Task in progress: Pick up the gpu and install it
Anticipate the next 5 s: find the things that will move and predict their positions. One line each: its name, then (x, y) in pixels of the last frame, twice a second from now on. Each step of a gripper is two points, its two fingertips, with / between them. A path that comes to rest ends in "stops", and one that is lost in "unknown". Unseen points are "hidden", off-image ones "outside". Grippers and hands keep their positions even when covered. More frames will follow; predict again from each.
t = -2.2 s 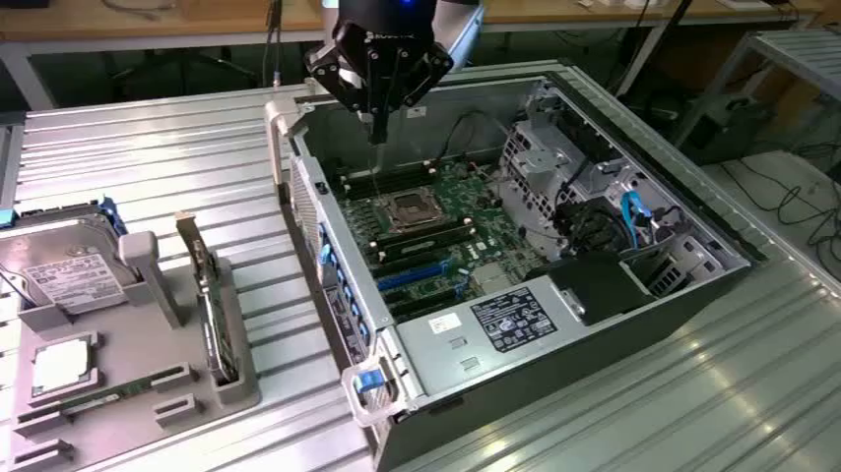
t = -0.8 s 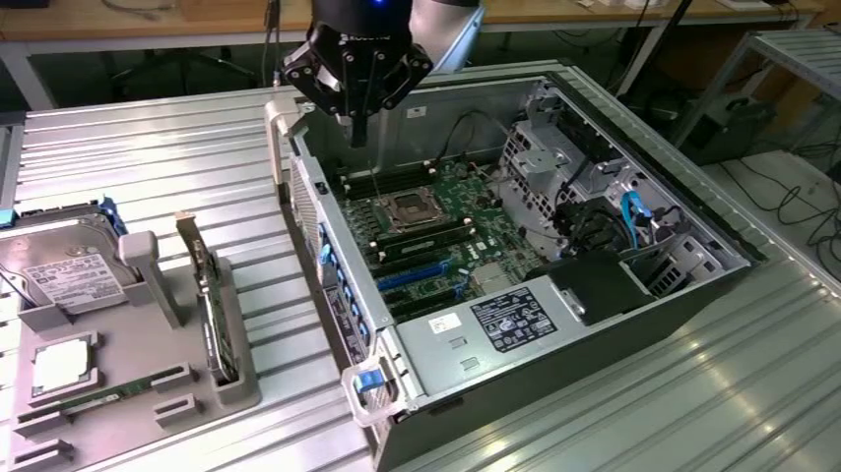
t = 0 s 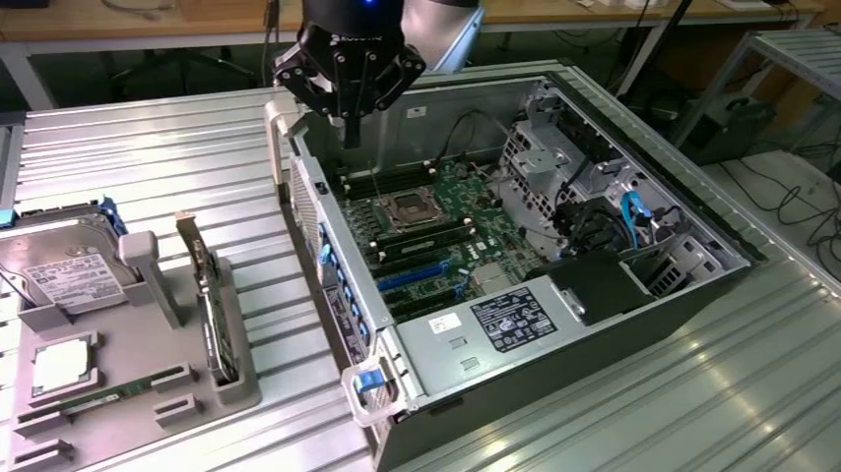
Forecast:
gripper: (350, 143)/(350, 143) (346, 144)/(346, 144) (342, 145)/(341, 145) (338, 145)/(337, 145) (334, 146)/(333, 146) (330, 147)/(329, 147) (326, 148)/(325, 148) (322, 149)/(321, 149) (318, 149)/(317, 149) (314, 150)/(313, 150) (310, 151)/(309, 151)

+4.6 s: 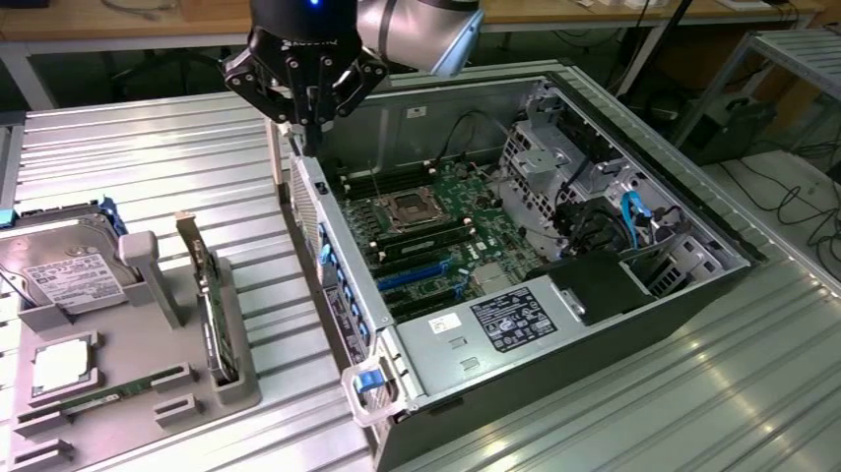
gripper: (313, 151)/(312, 151) (309, 151)/(308, 151) (304, 153)/(303, 153) (299, 154)/(298, 154) (295, 155)/(294, 155) (290, 156)/(290, 156) (286, 157)/(285, 157) (281, 158)/(280, 158) (277, 159)/(276, 159) (272, 160)/(271, 160) (267, 161)/(267, 161)

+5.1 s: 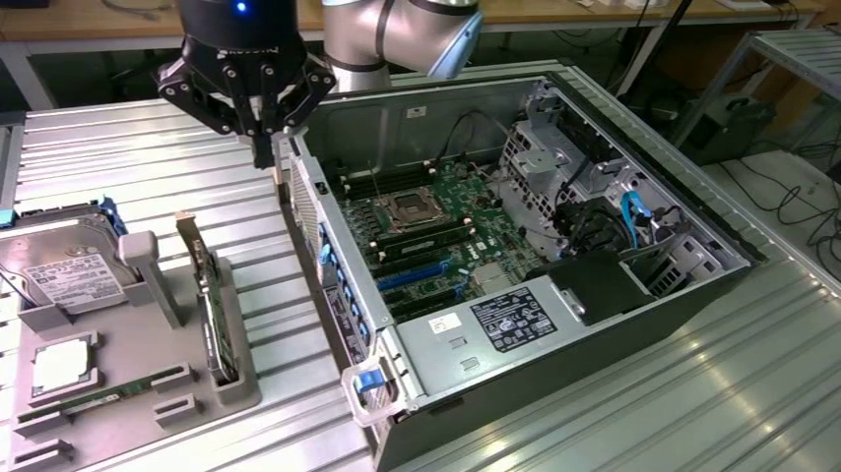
gripper: (266, 162)/(266, 162) (260, 163)/(260, 163) (254, 166)/(253, 166) (247, 168)/(247, 168) (241, 171)/(240, 171) (230, 174)/(229, 174) (220, 177)/(219, 177) (209, 180)/(208, 181) (201, 183)/(201, 183) (194, 185)/(193, 185) (187, 187)/(186, 188)

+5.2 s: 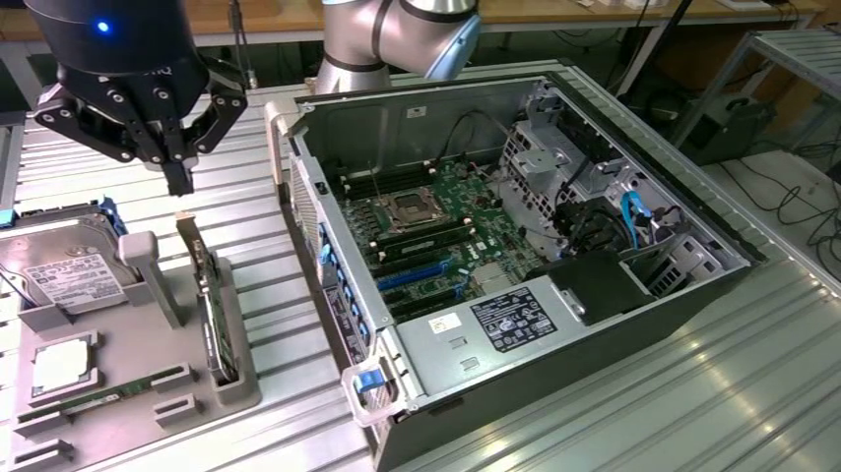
gripper: (184, 188)/(183, 188) (176, 191)/(175, 191) (168, 197)/(168, 197) (170, 207)/(169, 207) (170, 214)/(169, 214) (169, 218)/(169, 219) (169, 218)/(169, 219) (169, 218)/(168, 219) (169, 219)/(168, 219) (182, 216)/(155, 222) (197, 211)/(136, 224)

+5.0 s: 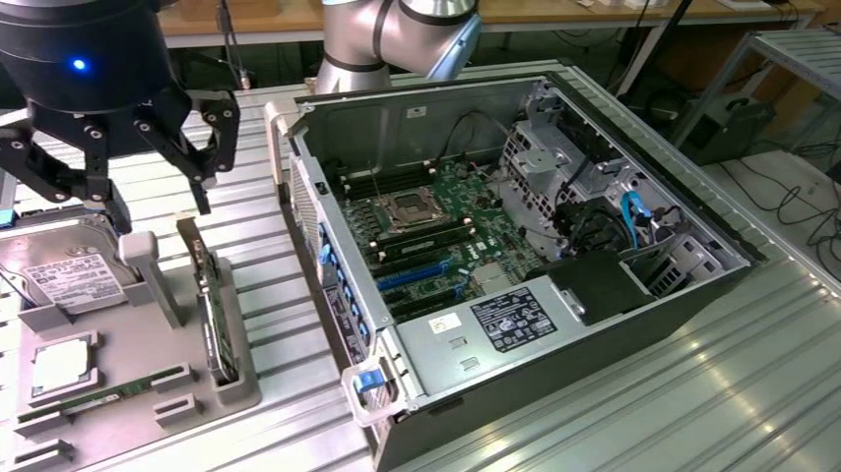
gripper: (197, 211)/(136, 224) (207, 213)/(130, 230) (209, 223)/(134, 241) (211, 229)/(137, 247) (212, 234)/(140, 251) (213, 236)/(141, 254) (214, 240)/(143, 257) (215, 242)/(144, 260) (216, 246)/(146, 263) (218, 251)/(148, 269) (219, 257)/(151, 274)

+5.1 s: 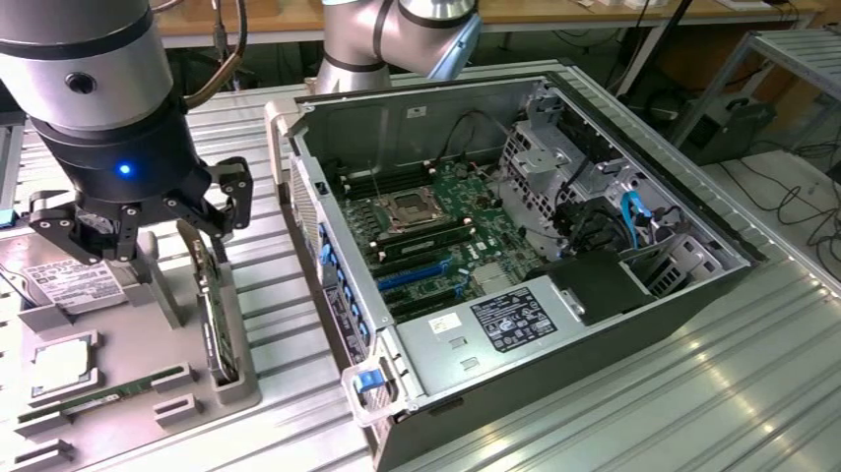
gripper: (219, 257)/(151, 275) (221, 262)/(153, 280) (223, 268)/(156, 287) (225, 276)/(159, 294) (227, 284)/(162, 303) (228, 288)/(164, 307) (229, 291)/(165, 311) (230, 295)/(167, 315) (232, 299)/(169, 319) stops

